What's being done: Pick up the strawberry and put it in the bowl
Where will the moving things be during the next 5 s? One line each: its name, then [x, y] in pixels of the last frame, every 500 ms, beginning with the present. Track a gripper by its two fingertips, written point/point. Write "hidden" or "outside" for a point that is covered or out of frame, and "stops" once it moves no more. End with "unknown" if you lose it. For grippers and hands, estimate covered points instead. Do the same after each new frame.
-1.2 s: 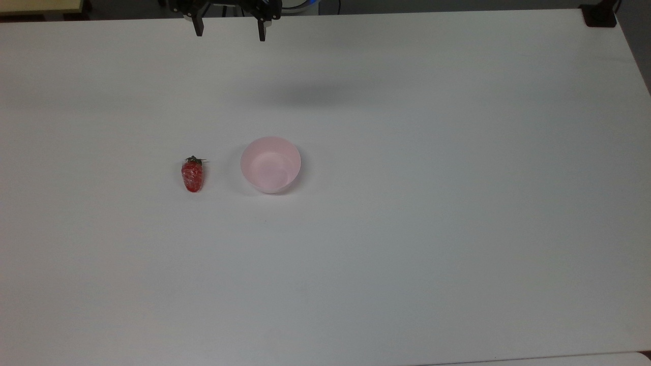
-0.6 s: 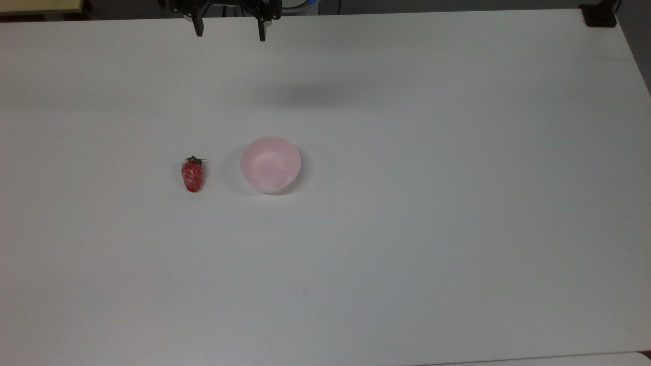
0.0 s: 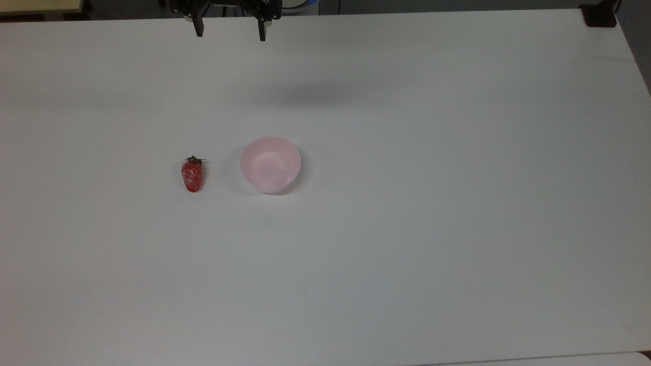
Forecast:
red strawberry: [193, 174] [193, 174] [193, 174] [193, 174] [193, 174] [193, 174] [191, 171] [215, 157] [257, 150] [272, 162] [271, 171]
gripper: [203, 34]/[260, 37] [179, 37]/[236, 34] [152, 96]/[203, 103] [163, 156]/[207, 166] [172, 173]/[209, 181] [178, 178]/[207, 185] [182, 179]/[203, 184] [198, 151]/[221, 155] [256, 155]/[279, 157] [249, 155]/[291, 161] [233, 72]/[285, 82]

